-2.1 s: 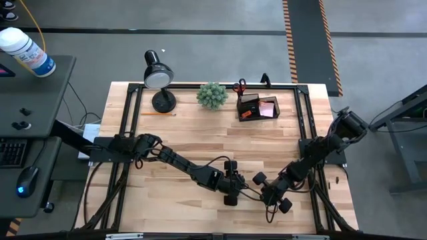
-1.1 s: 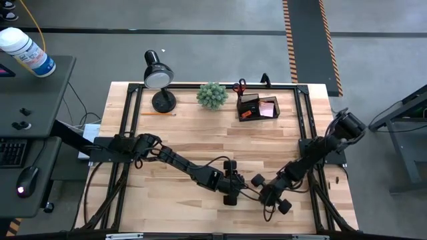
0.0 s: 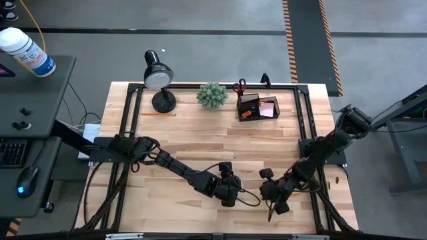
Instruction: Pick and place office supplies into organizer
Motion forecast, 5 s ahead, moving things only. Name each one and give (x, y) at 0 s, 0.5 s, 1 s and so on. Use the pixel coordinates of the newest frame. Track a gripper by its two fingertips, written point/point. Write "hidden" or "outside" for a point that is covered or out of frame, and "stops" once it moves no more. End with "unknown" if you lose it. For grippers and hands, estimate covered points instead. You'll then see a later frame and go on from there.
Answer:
orange pencil: (290, 190) hidden hidden hidden hidden (270, 159) (255, 138) (243, 144) (231, 150) (223, 153) (223, 152)
robot's left gripper: (233, 178)/(234, 185) (232, 177)/(232, 184) (227, 173)/(226, 180) (226, 172)/(226, 179) (221, 171)/(221, 177) (217, 168)/(217, 174) (216, 168)/(216, 174) (216, 168)/(216, 174) (215, 167)/(215, 174) (214, 171)/(209, 176) (217, 174)/(210, 174)
robot's right gripper: (262, 200)/(261, 196) (262, 202)/(261, 198) (262, 202)/(262, 199) (265, 202)/(264, 201) (260, 194)/(259, 194) (250, 170)/(250, 170) (254, 136)/(254, 136) (263, 114)/(263, 114) (263, 130)/(263, 130) (264, 138)/(264, 138) (264, 139)/(264, 139)

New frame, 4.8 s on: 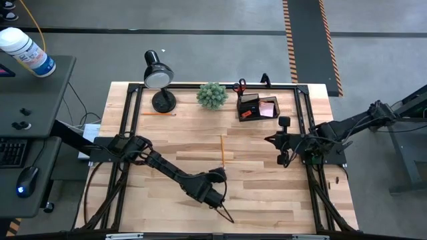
robot's left gripper: (214, 172)/(207, 174) (224, 175)/(217, 174) (232, 176)/(225, 175) (233, 176)/(226, 175) (232, 173)/(225, 173) (232, 170)/(225, 169) (232, 169)/(225, 168) (229, 169)/(227, 169) (228, 170)/(226, 170) (226, 171)/(225, 171) (226, 167)/(225, 167)

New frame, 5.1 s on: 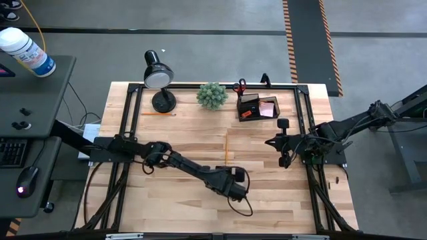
orange pencil: (226, 151) (225, 145) hidden hidden hidden hidden hidden hidden hidden (250, 97) (250, 98)
robot's left gripper: (226, 167)/(226, 167) (226, 161)/(226, 161) (226, 148)/(226, 148) (236, 126)/(236, 126) (259, 110)/(259, 110) (256, 88)/(256, 88) (255, 88)/(255, 88) (254, 89)/(254, 89) (251, 88)/(251, 88) stops

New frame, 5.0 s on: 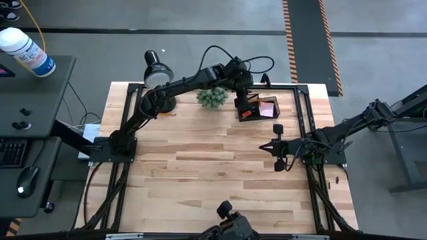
robot's left gripper: (250, 86)/(251, 91) (239, 93)/(239, 97) (215, 122)/(215, 123) (208, 143)/(207, 143) (187, 140)/(187, 140) (169, 132)/(168, 132) (178, 126)/(178, 126) (182, 123)/(182, 124) (185, 120)/(184, 122) (183, 119)/(182, 121) (180, 117)/(179, 119)

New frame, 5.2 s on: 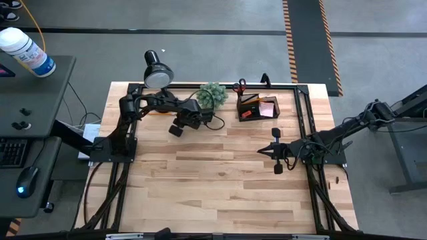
orange pencil: (159, 114) (159, 114) (159, 114) (159, 114) (159, 114) (159, 116) (158, 119) (163, 123) (173, 126) hidden hidden
robot's left gripper: (179, 116)/(177, 119) (176, 112)/(174, 117) (175, 111)/(173, 116) (175, 113)/(174, 118) (176, 115)/(175, 119) (175, 117)/(175, 119) (174, 120)/(174, 120) (176, 129)/(176, 129) (189, 133)/(189, 133) (226, 133)/(226, 133) (251, 108)/(251, 108)

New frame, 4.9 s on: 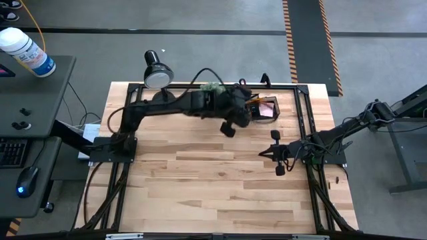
robot's left gripper: (250, 113)/(250, 113) (257, 96)/(257, 96) (256, 93)/(256, 93) (254, 91)/(254, 91) (255, 92)/(255, 92) (255, 89)/(255, 93) (254, 89)/(254, 97) (256, 127)/(255, 128) (243, 140)/(243, 140) (228, 147)/(228, 147) (201, 137)/(201, 137)

